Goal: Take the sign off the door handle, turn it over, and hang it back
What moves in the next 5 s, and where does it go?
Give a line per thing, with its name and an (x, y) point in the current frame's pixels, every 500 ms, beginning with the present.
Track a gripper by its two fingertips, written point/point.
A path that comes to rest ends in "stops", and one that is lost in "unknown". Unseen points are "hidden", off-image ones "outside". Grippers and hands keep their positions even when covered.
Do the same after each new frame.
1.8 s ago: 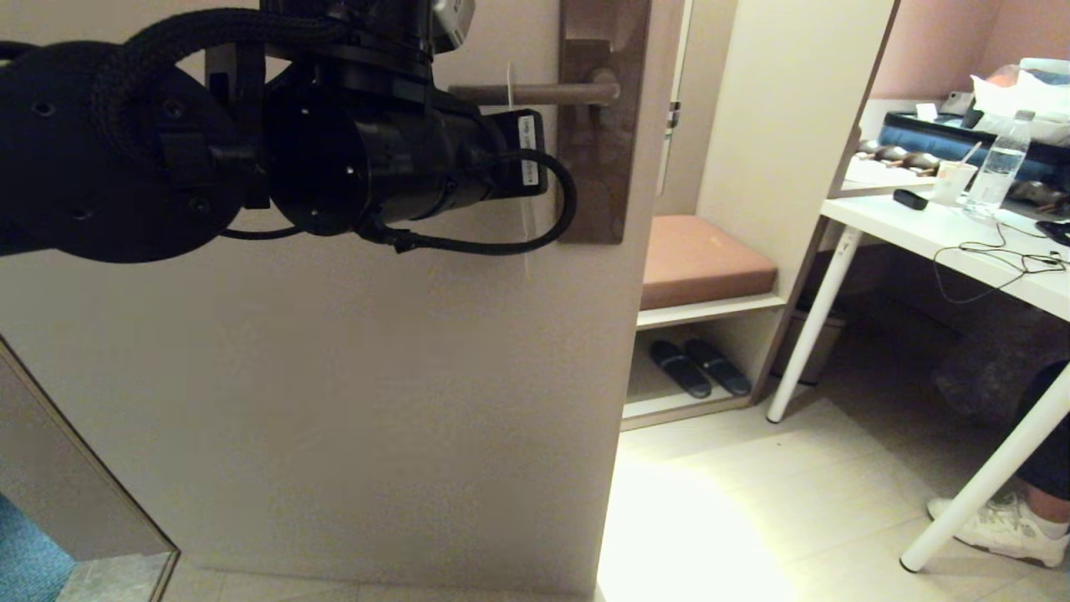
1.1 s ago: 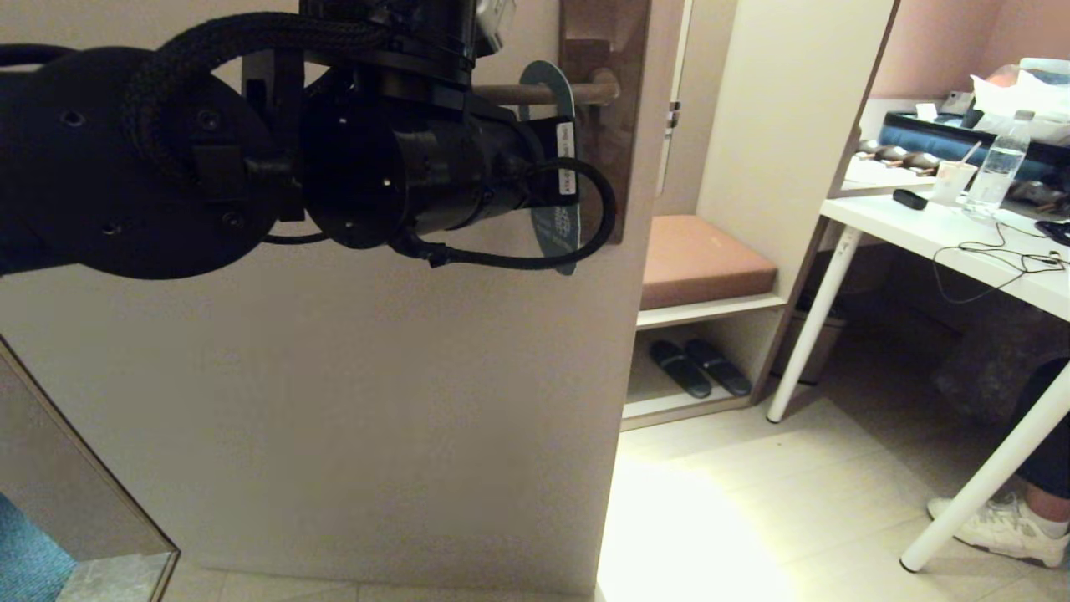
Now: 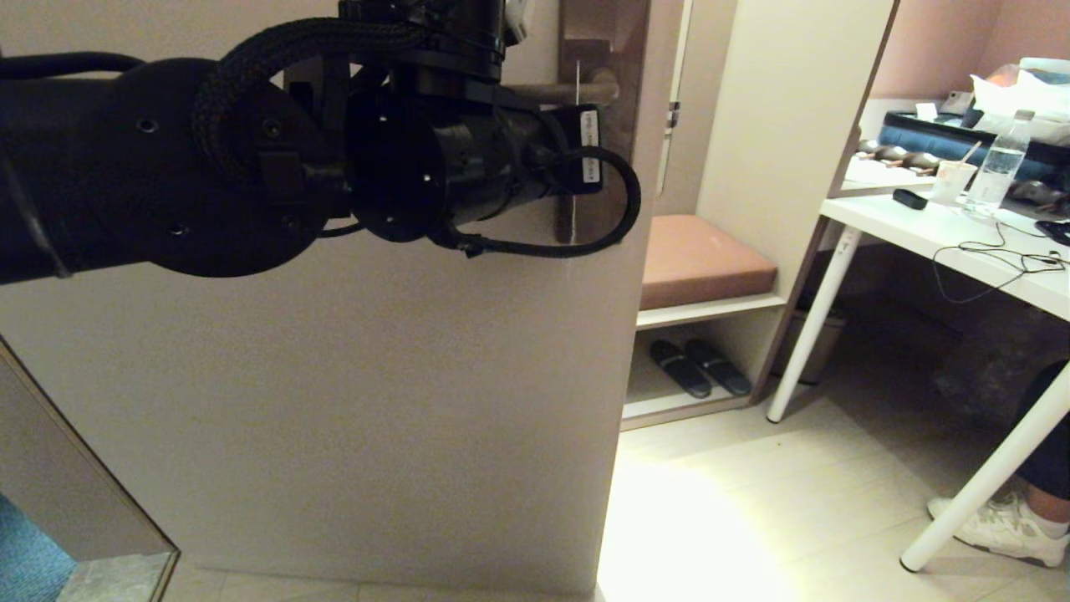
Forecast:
blue do-not-disturb sign: (575, 166) (591, 165) (599, 164) stops
robot's left gripper: (573, 142)/(575, 141) (594, 147)/(597, 147) (615, 133)/(617, 133) (628, 137)/(631, 137) (634, 147)/(637, 146) (632, 145)/(635, 145) (605, 138)/(608, 138) (612, 140)/(614, 140) (626, 145)/(628, 144) (639, 147)/(641, 146) (638, 143)/(640, 143)

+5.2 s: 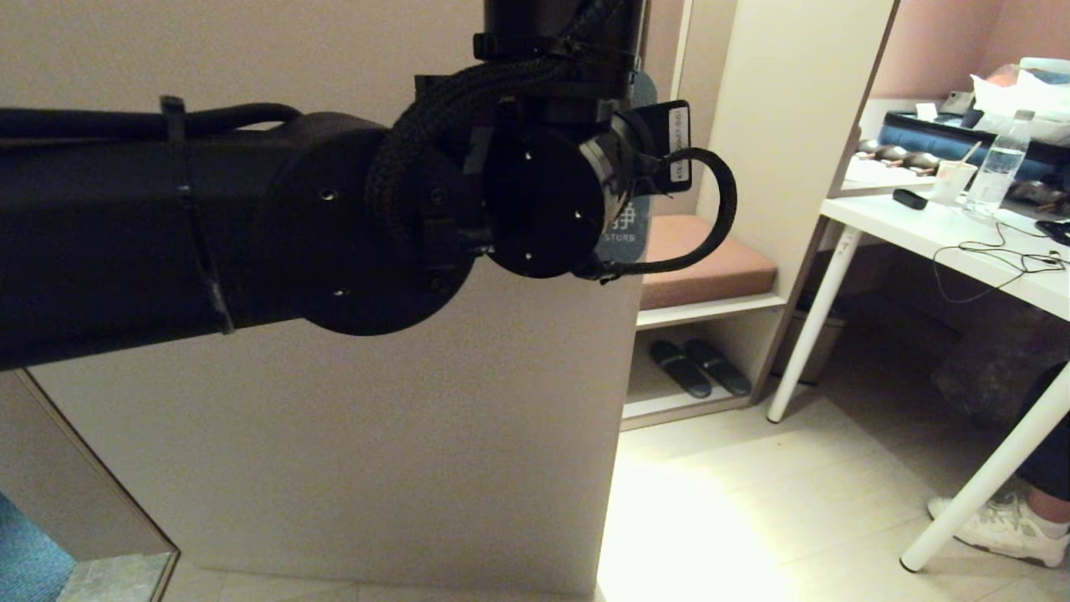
robot's left gripper: (631, 132)/(634, 131) (583, 109)/(585, 109) (493, 124)/(496, 124) (307, 167)/(309, 167) (107, 263)/(111, 263) outside (10, 428)/(14, 428) (107, 551)/(110, 552) outside outside outside

